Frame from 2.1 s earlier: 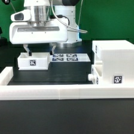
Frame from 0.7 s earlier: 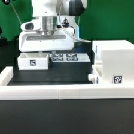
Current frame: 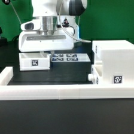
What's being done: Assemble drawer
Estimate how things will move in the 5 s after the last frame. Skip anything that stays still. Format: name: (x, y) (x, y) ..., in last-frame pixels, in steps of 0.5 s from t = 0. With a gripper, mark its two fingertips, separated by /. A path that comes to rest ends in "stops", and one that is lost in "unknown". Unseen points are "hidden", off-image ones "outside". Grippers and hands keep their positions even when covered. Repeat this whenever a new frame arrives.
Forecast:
white drawer with knob: (34, 61) (35, 55) (40, 57) (48, 59) (52, 59) (57, 59) (62, 59) (67, 59) (73, 60) (75, 61) (79, 63)
gripper: (46, 62)/(47, 62) (47, 56)/(48, 55) (47, 56)/(47, 56) (50, 57)/(51, 57) (50, 58)/(50, 57) (52, 57)/(52, 57) (62, 56)/(62, 56) (62, 57)/(62, 57) (67, 58)/(67, 57) (67, 58)/(67, 58) (73, 61)/(73, 61)

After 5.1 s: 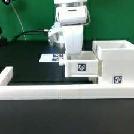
white drawer with knob: (81, 63) (82, 63) (83, 63) (83, 64) stops
gripper: (73, 61)/(73, 61) (75, 61)/(75, 61) (76, 61)/(75, 61) (75, 62)/(75, 61) (76, 62)/(76, 61) (75, 62)/(75, 61) (76, 61)/(76, 61) (76, 61)/(75, 61) (76, 61)/(76, 61) (76, 61)/(76, 61) (77, 62)/(77, 61)

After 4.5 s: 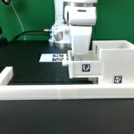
white drawer with knob: (84, 64) (84, 64) (84, 64) (84, 64) (88, 64) (89, 64) (90, 64) (91, 64) stops
gripper: (76, 61)/(76, 61) (77, 62)/(77, 61) (77, 62)/(77, 61) (76, 61)/(76, 61) (77, 62)/(77, 61) (78, 62)/(78, 62) (81, 62)/(81, 62) (82, 62)/(82, 62) (83, 59)/(81, 54) (70, 46)/(66, 40) (57, 49)/(51, 42)

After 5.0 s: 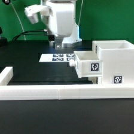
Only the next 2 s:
white drawer with knob: (92, 64) (98, 63) (105, 63) (111, 63) (111, 63)
gripper: (57, 49)/(51, 42) (63, 66)/(58, 56) (76, 68)/(71, 58) (84, 69)/(80, 58) (70, 66)/(67, 56)

